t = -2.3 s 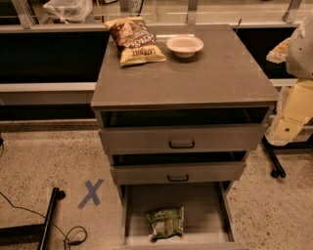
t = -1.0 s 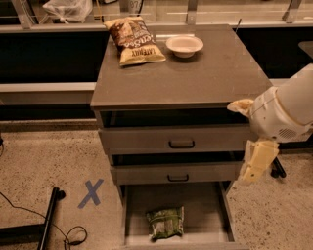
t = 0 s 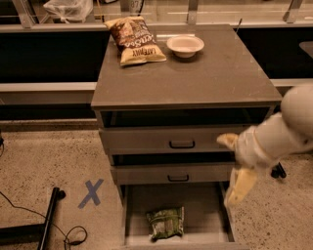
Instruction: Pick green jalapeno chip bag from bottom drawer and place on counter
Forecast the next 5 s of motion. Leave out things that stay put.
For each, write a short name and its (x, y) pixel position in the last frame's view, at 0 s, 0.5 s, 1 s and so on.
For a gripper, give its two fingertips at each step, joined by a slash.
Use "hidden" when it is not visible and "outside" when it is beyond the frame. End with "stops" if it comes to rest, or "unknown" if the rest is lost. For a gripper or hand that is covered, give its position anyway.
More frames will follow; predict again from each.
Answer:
robot gripper: (218, 139)/(228, 204) (213, 163)/(222, 225) (211, 164)/(221, 225) (206, 175)/(215, 230) (202, 182)/(211, 235) (199, 187)/(206, 238) (195, 199)/(199, 246) (193, 197)/(194, 242) (189, 193)/(184, 233) (186, 195)/(179, 232) (184, 197)/(175, 232)

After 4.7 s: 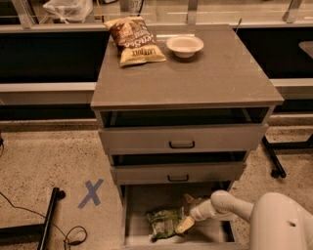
green jalapeno chip bag: (166, 223) (166, 223) (165, 221) (165, 220) (167, 218) (170, 218) (176, 221) (182, 217) (188, 202) (195, 187) (196, 180)
robot gripper: (185, 195)/(177, 231) (182, 199)/(175, 231) (179, 206)/(175, 225) (177, 210)/(175, 219) (178, 209)/(177, 215) (181, 209)/(180, 214) (188, 210)/(187, 217) (195, 207)/(194, 213) (203, 189)/(201, 196) (211, 172)/(209, 178) (212, 165)/(210, 171)

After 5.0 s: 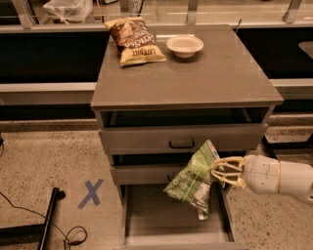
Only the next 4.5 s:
green jalapeno chip bag: (196, 180) (195, 157) (195, 127) (197, 101) (200, 86) (205, 76) (203, 72) (203, 80) (203, 83) (203, 83)
robot gripper: (212, 165)/(210, 171) (211, 142)/(209, 147) (211, 111)/(209, 117) (213, 83)/(213, 90) (218, 67)/(217, 74) (223, 57)/(221, 64) (223, 54)/(220, 60) (224, 45)/(215, 72) (231, 37)/(215, 82) (236, 32)/(216, 88)

